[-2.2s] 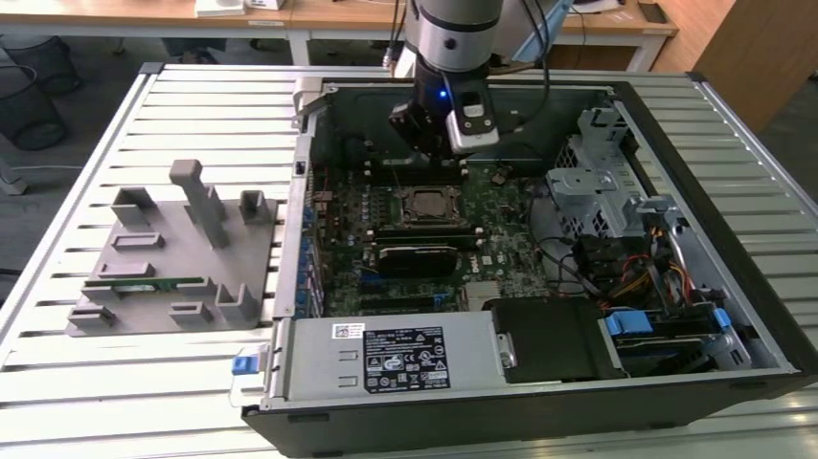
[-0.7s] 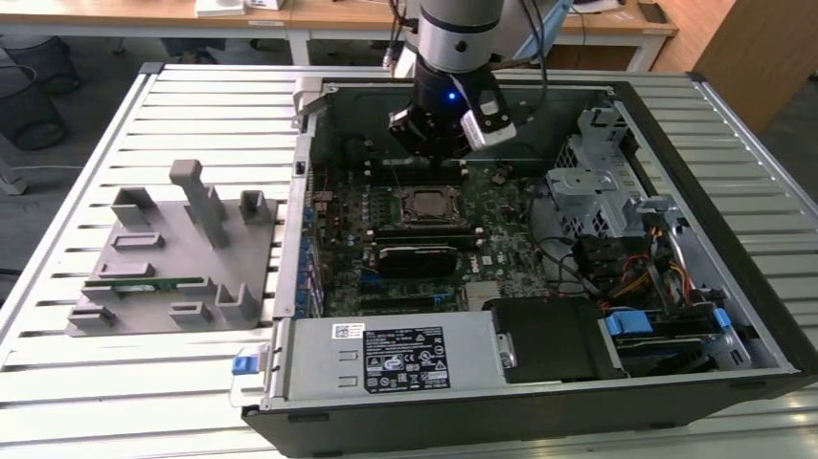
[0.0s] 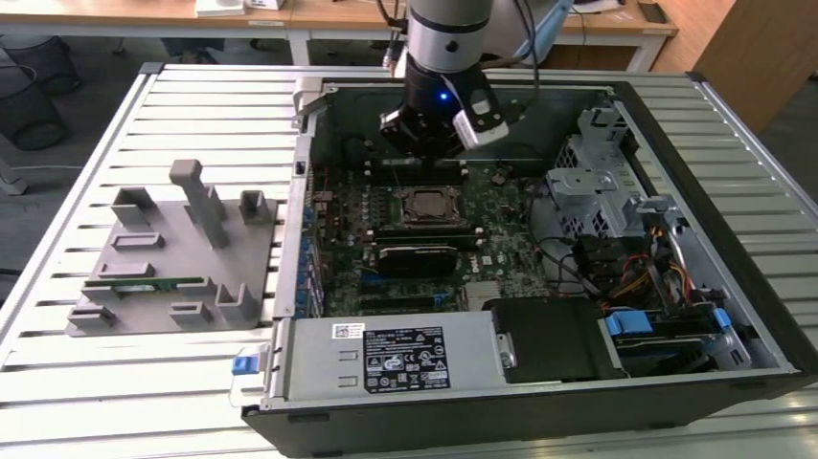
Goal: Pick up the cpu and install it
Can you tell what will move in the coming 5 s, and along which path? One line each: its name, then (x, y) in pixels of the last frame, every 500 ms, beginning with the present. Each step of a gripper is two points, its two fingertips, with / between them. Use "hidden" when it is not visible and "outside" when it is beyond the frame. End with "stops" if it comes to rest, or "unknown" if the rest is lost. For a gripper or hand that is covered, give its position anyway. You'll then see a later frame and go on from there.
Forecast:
gripper: (424, 179)/(423, 179) (414, 179)/(414, 179) (408, 179)/(408, 179) (403, 179)/(402, 179) (397, 180)/(397, 180) (390, 180)/(389, 180) (386, 179)/(386, 179) (383, 177)/(383, 177) (382, 174)/(382, 174) stops

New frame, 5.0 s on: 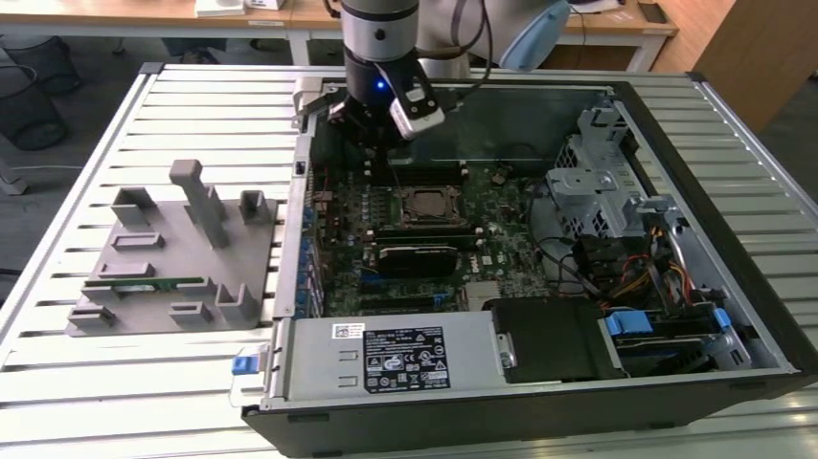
thin metal CPU socket lever: (395, 176) (395, 175) (396, 175) (398, 175) (406, 176) (414, 177) (421, 178) stops
gripper: (381, 170)/(381, 170) (381, 168)/(381, 168) (381, 168)/(381, 168) (387, 167)/(386, 167) (398, 167)/(397, 167) (404, 165)/(403, 165) (405, 166)/(404, 166) (410, 167)/(409, 167) (411, 168)/(411, 168) (412, 170)/(411, 170) (417, 171)/(417, 171)

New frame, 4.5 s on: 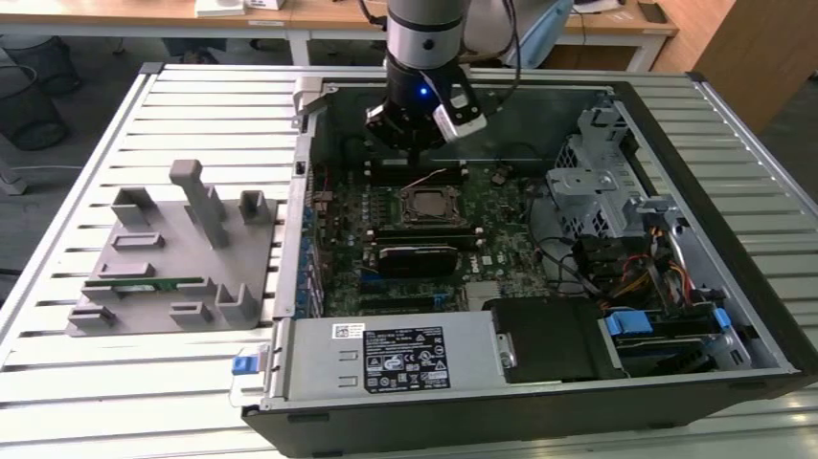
gripper: (412, 170)/(411, 170) (417, 171)/(417, 171) (420, 173)/(420, 173) (422, 174)/(422, 174) (424, 175)/(424, 175) (425, 176)/(425, 176) (426, 176)/(426, 176) stops

